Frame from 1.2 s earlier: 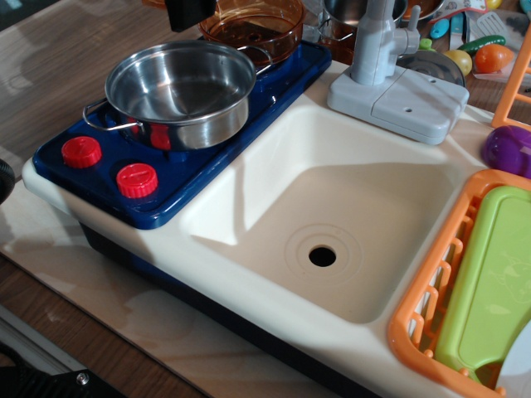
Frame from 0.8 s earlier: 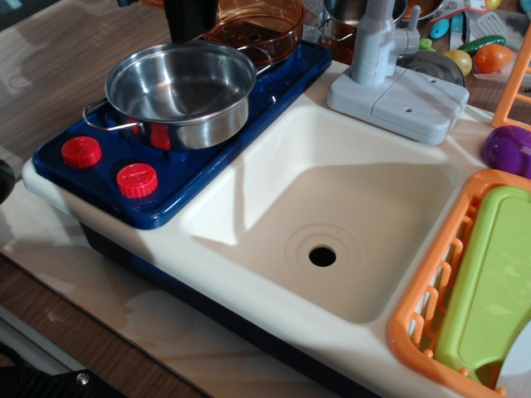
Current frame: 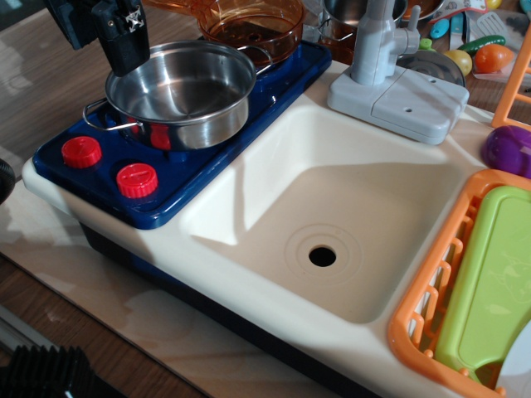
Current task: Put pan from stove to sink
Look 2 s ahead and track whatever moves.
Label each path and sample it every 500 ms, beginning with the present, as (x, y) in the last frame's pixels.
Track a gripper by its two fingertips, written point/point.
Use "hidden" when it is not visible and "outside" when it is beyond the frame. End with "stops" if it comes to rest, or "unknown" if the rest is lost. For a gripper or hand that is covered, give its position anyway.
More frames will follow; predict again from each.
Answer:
steel pan with two handles: (179, 95) (171, 95) (194, 106) (270, 115) (314, 155)
black robot gripper: (121, 75)/(79, 47) (125, 102)/(95, 85) (149, 105)/(130, 94) (217, 106)/(199, 98) (273, 130)/(251, 126)

